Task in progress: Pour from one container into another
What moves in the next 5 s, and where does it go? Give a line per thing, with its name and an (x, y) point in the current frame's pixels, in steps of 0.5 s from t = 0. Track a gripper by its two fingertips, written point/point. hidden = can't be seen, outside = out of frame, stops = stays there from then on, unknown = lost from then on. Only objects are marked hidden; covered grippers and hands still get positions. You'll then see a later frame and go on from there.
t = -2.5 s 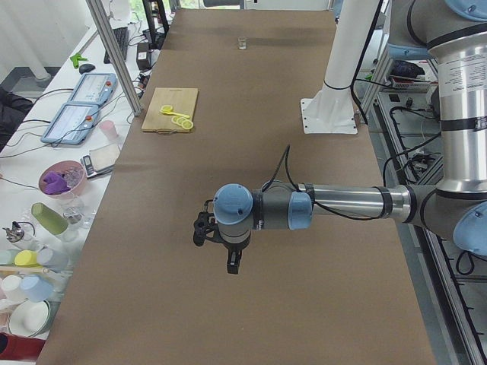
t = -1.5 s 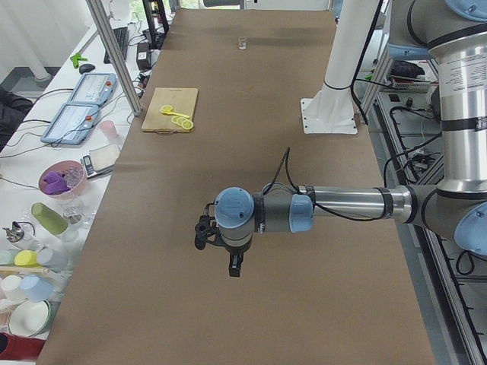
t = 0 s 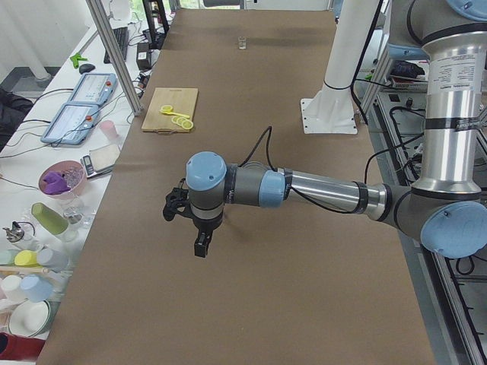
robot's left gripper: (204, 253)/(213, 226) (197, 243)/(206, 217) (184, 226)/(193, 200) (177, 206)/(186, 182) (188, 175)/(194, 154) (202, 156)/(206, 138) (215, 166)/(217, 148) (221, 177)/(224, 159) (222, 184)/(225, 166) (228, 191)/(228, 171) (227, 200)/(227, 179)

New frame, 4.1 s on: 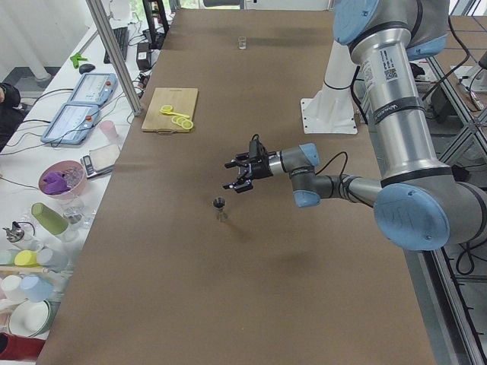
steel jigger: (220, 209) (220, 209) (220, 209) (220, 209) (220, 209) (220, 209) (220, 209) (220, 209) (219, 205) (218, 200) (216, 195)
robot's left gripper: (223, 187)/(225, 168) (228, 193)/(228, 173) (226, 202)/(226, 182) (224, 211)/(223, 191) (223, 216)/(221, 196) (217, 218)/(216, 199) (215, 218)/(214, 199) (214, 220)/(213, 203) (212, 215)/(211, 208) (211, 211)/(211, 207) (211, 202)/(210, 198)
robot's right gripper: (256, 5)/outside (256, 5)/outside (256, 5)/outside (257, 6)/outside (257, 5)/outside (256, 5)/outside (255, 5)/outside (255, 5)/outside (255, 7)/(254, 2) (255, 13)/(251, 8) (254, 15)/(248, 10)

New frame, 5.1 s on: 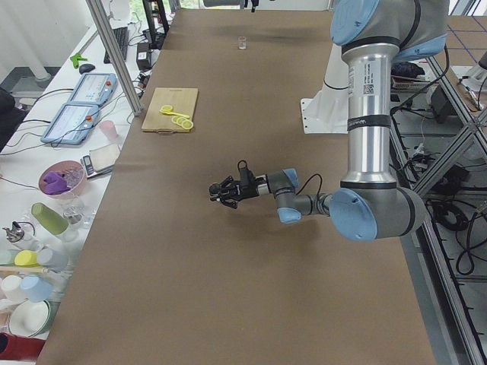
steel jigger: (216, 195) (218, 182) (221, 168) (224, 148) (227, 129) (231, 110) hidden hidden hidden hidden hidden
robot's left gripper: (211, 200)/(210, 196) (211, 185)/(211, 181) (215, 175)/(215, 171) (224, 162)/(224, 159) (229, 140)/(231, 137) (223, 111)/(226, 109) (212, 94)/(216, 93) (209, 91)/(213, 90) (210, 83)/(213, 84) (218, 80)/(222, 80) (224, 75)/(228, 75)
robot's right gripper: (254, 15)/(247, 10) (255, 16)/(247, 12) (258, 20)/(249, 17) (254, 29)/(243, 26) (251, 33)/(241, 30) (251, 38)/(241, 35) (249, 43)/(239, 39) (246, 45)/(236, 42) stops

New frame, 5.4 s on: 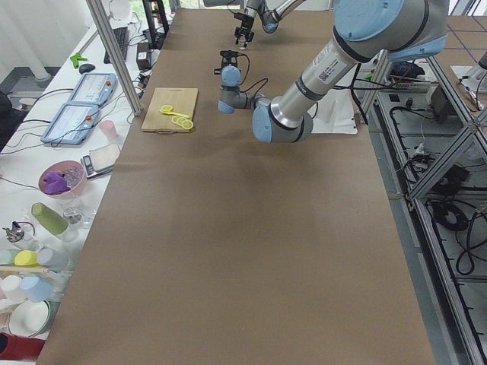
small clear glass: (242, 43) (242, 43) (242, 43) (239, 44) (233, 47) (230, 48) (233, 47) (235, 48) (238, 48) stops
robot's left gripper: (225, 72)/(229, 72) (229, 75)/(232, 75) (231, 72)/(235, 72) (232, 71)/(235, 71) stops
robot's right gripper: (245, 49)/(238, 46) (244, 50)/(238, 47) (243, 50)/(239, 48) (244, 49)/(238, 48) (237, 53)/(230, 52) (232, 56)/(225, 55) (237, 55)/(230, 54) (244, 52)/(236, 51) (245, 56)/(237, 55) stops

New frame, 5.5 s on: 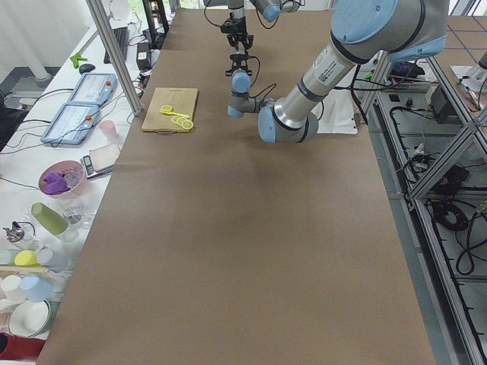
robot's right gripper: (248, 58)/(240, 57) (248, 58)/(241, 57) (250, 58)/(243, 57) (252, 57)/(244, 56) (252, 56)/(245, 55) (252, 56)/(245, 55) (253, 55)/(245, 54) (254, 56)/(246, 55) (254, 56)/(247, 55) (255, 54)/(247, 54) (256, 52)/(248, 51)

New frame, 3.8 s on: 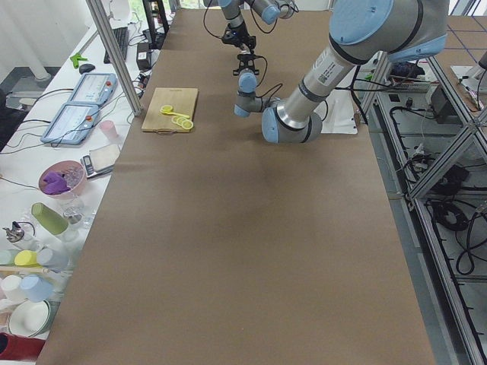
steel jigger: hidden hidden hidden hidden hidden hidden hidden hidden hidden (243, 91) (234, 99)
small clear glass: (247, 50) (248, 48) (248, 46) (249, 44) (248, 41) (247, 37) (245, 36) (244, 38) stops
robot's left gripper: (245, 70)/(248, 70) (245, 70)/(248, 70) (245, 70)/(248, 70) (245, 70)/(248, 70) (245, 69)/(249, 69) (245, 68)/(249, 68) (244, 68)/(248, 68) (242, 75)/(245, 75) (242, 84)/(246, 84) (242, 92)/(245, 91) (234, 102)/(238, 101)
robot's right gripper: (254, 56)/(246, 55) (255, 54)/(247, 54) (255, 53)/(247, 52) (257, 50)/(249, 50) (255, 49)/(247, 48) (253, 45)/(245, 44) (249, 41)/(242, 40) (244, 44)/(237, 43) (246, 47)/(239, 46) (248, 48)/(241, 47) (249, 48)/(243, 47)

